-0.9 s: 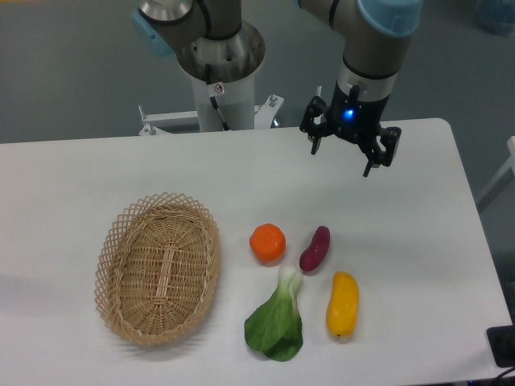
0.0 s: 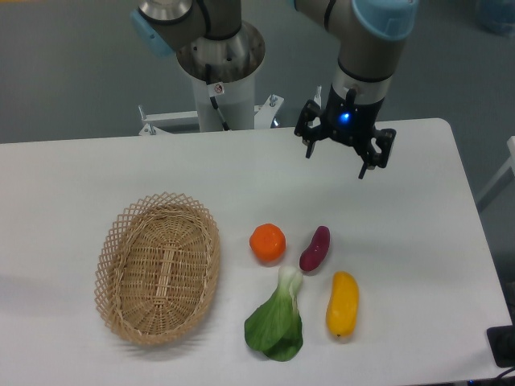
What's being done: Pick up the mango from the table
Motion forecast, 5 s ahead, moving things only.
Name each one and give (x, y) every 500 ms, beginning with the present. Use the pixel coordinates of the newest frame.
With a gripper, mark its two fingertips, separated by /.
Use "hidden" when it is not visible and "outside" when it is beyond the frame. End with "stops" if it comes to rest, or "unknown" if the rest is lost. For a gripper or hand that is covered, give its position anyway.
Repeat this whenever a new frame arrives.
gripper: (361, 173)/(312, 155) (348, 209)/(298, 195) (345, 265)/(295, 255) (378, 299)/(329, 292) (373, 309)/(327, 301) (370, 313)/(325, 302) (363, 320)/(318, 309) (365, 315)/(321, 305) (362, 315)/(324, 306) (357, 314)/(330, 308) (365, 313)/(338, 308)

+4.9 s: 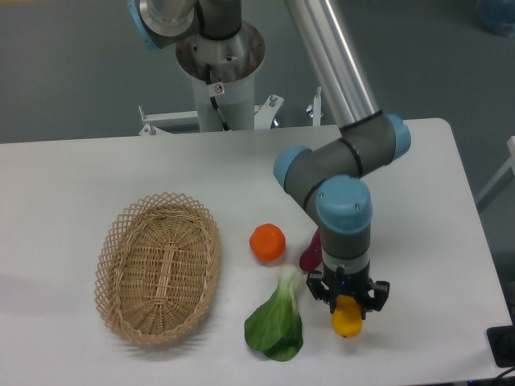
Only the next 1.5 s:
yellow mango: (348, 304) (318, 293) (289, 270) (278, 254)
gripper: (360, 315)/(334, 309) (349, 302)/(317, 301) (299, 270)/(262, 270) (298, 257)/(262, 257)

